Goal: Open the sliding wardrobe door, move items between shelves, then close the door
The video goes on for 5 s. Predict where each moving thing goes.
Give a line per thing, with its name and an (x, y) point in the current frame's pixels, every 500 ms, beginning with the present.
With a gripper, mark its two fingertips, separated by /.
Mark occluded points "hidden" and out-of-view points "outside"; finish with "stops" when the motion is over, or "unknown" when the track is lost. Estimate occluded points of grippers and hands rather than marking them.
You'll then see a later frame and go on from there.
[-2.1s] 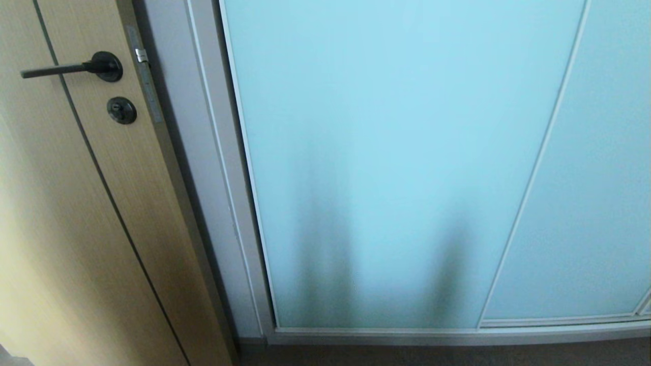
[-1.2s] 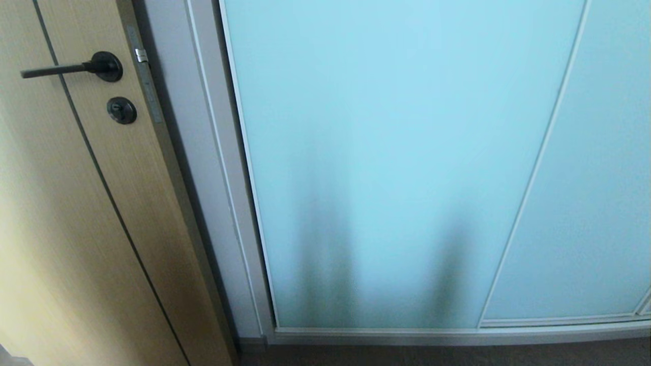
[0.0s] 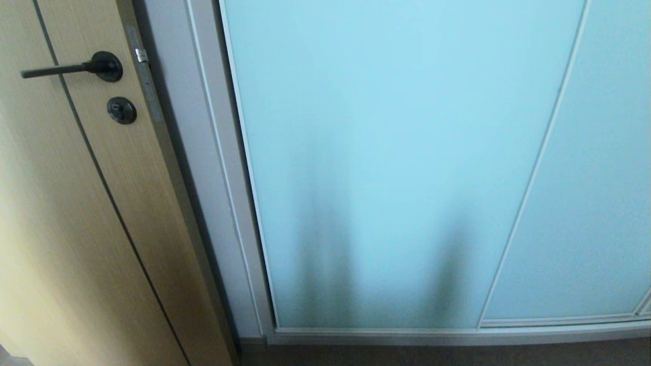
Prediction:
robot's left gripper: outside outside outside outside outside (56, 164)/(58, 165) (138, 167)/(139, 167) (172, 171)/(172, 171) (188, 173)/(189, 173) (201, 178)/(202, 178) (216, 176)/(217, 176)

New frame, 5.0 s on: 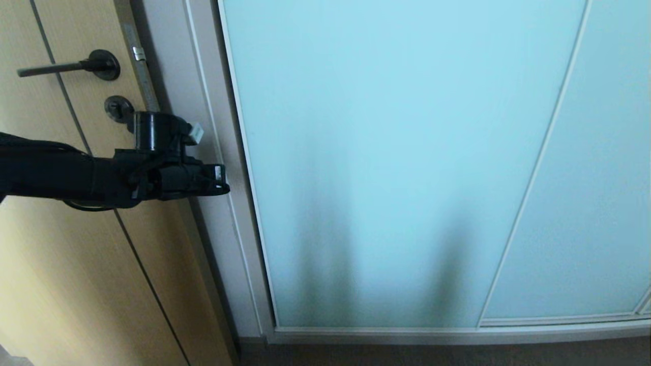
robot's left gripper: (216, 176)/(217, 176) (222, 178)/(222, 178) (227, 181)/(228, 181) (231, 176)/(231, 176) (233, 174)/(233, 174) (236, 177)/(237, 177) (241, 180)/(241, 180) (246, 183)/(246, 183) (256, 183)/(256, 183) (250, 185)/(250, 185) (234, 176)/(235, 176)

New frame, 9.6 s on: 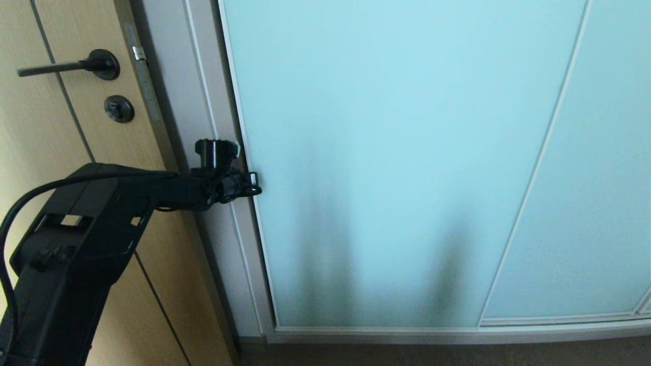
light blue sliding wardrobe door: (394, 158) (411, 157) (429, 157) (458, 156) (488, 156) (511, 156) (526, 157) (536, 158) (545, 161) (553, 164) (558, 166)
robot's left gripper: (243, 179)/(244, 179) (252, 180)/(253, 180) (279, 184)/(279, 184) (305, 184)/(306, 184) (317, 171)/(318, 171) (337, 168)/(338, 168) (357, 189)/(358, 189) (361, 178)/(362, 178) (293, 143)/(293, 143) (148, 205)/(149, 205) outside

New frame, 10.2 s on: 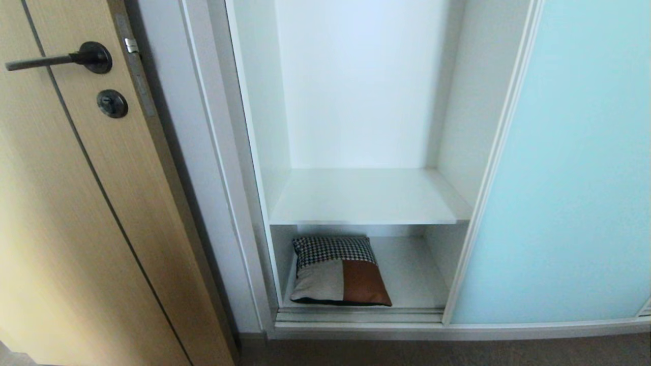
light blue sliding wardrobe door: (572, 172) (576, 168) (580, 171) (585, 176) (587, 182) (588, 186) (590, 183) (593, 180) stops

